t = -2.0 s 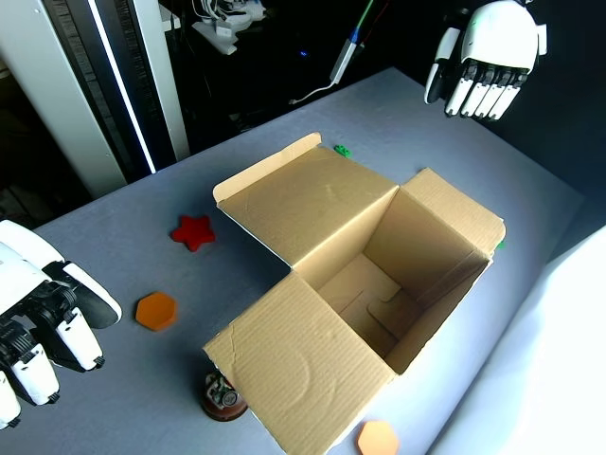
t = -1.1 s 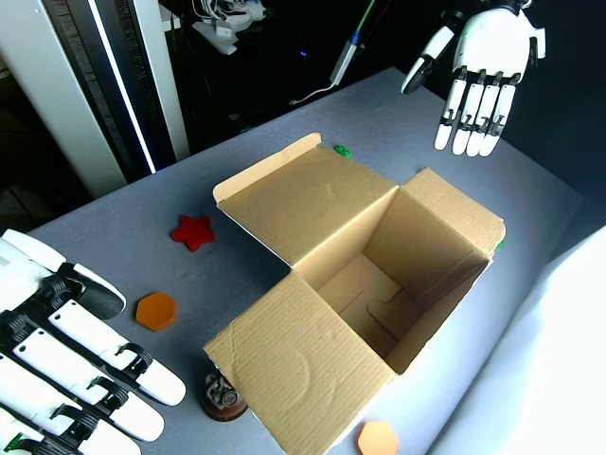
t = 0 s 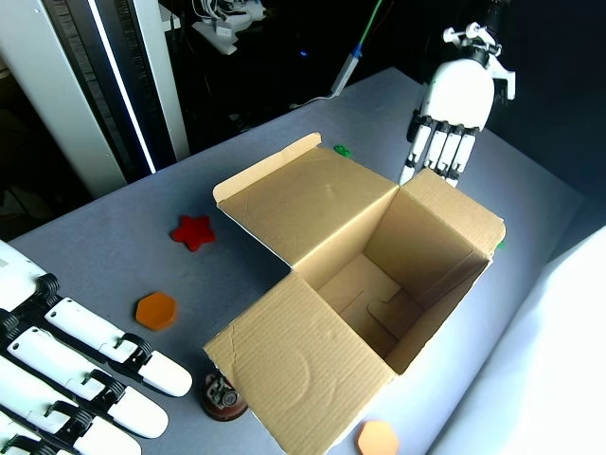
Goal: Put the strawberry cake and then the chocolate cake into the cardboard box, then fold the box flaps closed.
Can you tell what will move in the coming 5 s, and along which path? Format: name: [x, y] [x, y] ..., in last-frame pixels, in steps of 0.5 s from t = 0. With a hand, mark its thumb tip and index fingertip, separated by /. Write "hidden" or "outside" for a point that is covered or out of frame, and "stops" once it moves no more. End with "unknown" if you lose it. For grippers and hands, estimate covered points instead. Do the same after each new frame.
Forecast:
strawberry cake: hidden hidden hidden hidden hidden hidden hidden [469, 173] [496, 152] [496, 143] [481, 159]
left robot hand: [93, 341]/[187, 387] [94, 341]/[187, 389] [94, 341]/[187, 389] [94, 341]/[188, 388] [95, 341]/[190, 386] [96, 340]/[190, 386] [96, 340]/[190, 386] [98, 339]/[192, 386] [98, 338]/[193, 384] [98, 339]/[192, 385] [89, 365]/[173, 420]
right robot hand: [412, 140]/[403, 185] [416, 167]/[410, 204] [426, 186]/[421, 219] [431, 200]/[426, 228] [435, 206]/[432, 229] [437, 201]/[436, 222] [438, 189]/[438, 213] [448, 173]/[455, 194] [474, 155]/[478, 174] [474, 144]/[474, 170] [459, 156]/[439, 194]

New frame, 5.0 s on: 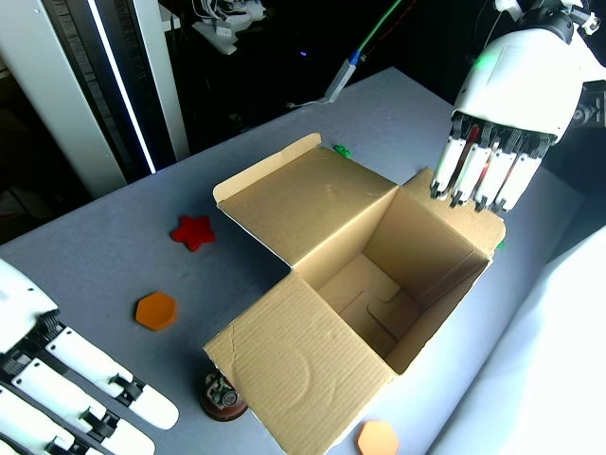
strawberry cake: [481, 159] [438, 193] hidden hidden [388, 317] [385, 318] stops
chocolate cake: [224, 395] [224, 395] hidden hidden hidden hidden hidden hidden [177, 419] [192, 393] hidden
left robot hand: [89, 365]/[173, 420] [98, 365]/[186, 453] [157, 355]/[232, 431] [202, 353]/[264, 424] [225, 365]/[275, 442] [225, 368]/[271, 443] [220, 370]/[261, 429] [205, 378]/[237, 426] [185, 392]/[206, 437] [182, 364]/[223, 414] [306, 223]/[364, 251]
right robot hand: [459, 156]/[439, 194] [419, 186]/[389, 222] [400, 206]/[368, 257] [393, 212]/[362, 280] [403, 197]/[376, 286] [418, 155]/[412, 232] [424, 125]/[437, 193] [417, 116]/[438, 179] [404, 116]/[426, 175] [391, 122]/[406, 184] [392, 136]/[416, 185]

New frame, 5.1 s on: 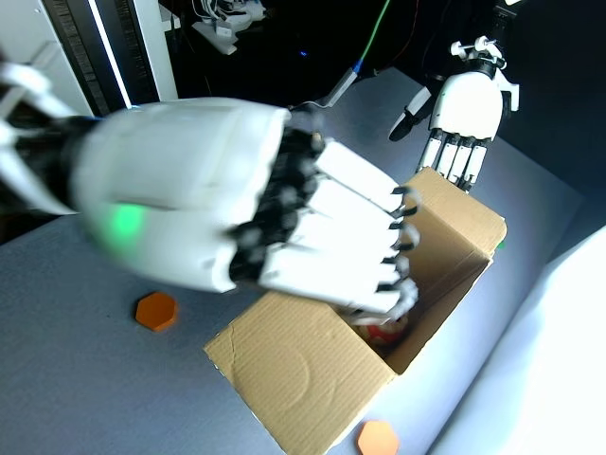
cardboard box: [352, 284] [352, 284] [352, 284] [353, 284] [354, 282] [354, 282] [350, 285] [348, 284] [355, 265] stops
left robot hand: [331, 194]/[392, 218] [359, 226]/[413, 246] [346, 219]/[445, 248] [341, 187]/[472, 229] [300, 191]/[410, 263] [216, 264]/[272, 391] [208, 286]/[255, 386] [208, 294]/[252, 372] [237, 240]/[307, 329] [264, 224]/[331, 303] [266, 222]/[330, 299]
right robot hand: [392, 138]/[418, 186] [388, 144]/[414, 189] [387, 148]/[414, 191] [394, 150]/[431, 190] [404, 145]/[457, 189] [404, 144]/[454, 192] [387, 156]/[420, 214] [376, 165]/[396, 231] [383, 161]/[404, 227] [419, 146]/[456, 208] [407, 135]/[438, 195]

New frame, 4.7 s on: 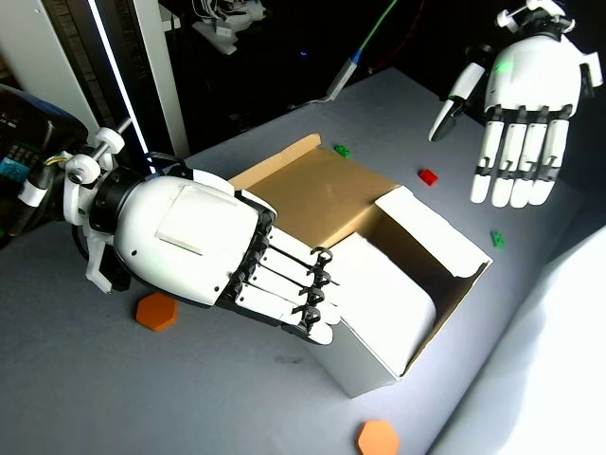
cardboard box: [358, 264] [358, 264] [358, 264] [358, 264] [354, 251] [380, 276] [387, 287] stops
left robot hand: [275, 217]/[341, 292] [260, 225]/[323, 304] [222, 245]/[277, 348] [191, 254]/[240, 366] [193, 247]/[241, 359] [197, 239]/[249, 344] [200, 234]/[255, 338] [201, 234]/[257, 337] [201, 228]/[251, 334] [197, 238]/[205, 305] [193, 246]/[186, 293]
right robot hand: [433, 139]/[476, 200] [390, 132]/[412, 192] [345, 131]/[352, 180] [312, 132]/[320, 169] [320, 118]/[333, 163] [340, 126]/[350, 188] [366, 169]/[381, 246] [369, 179]/[389, 259] [385, 143]/[410, 215] [376, 115]/[401, 153] [350, 95]/[363, 117]

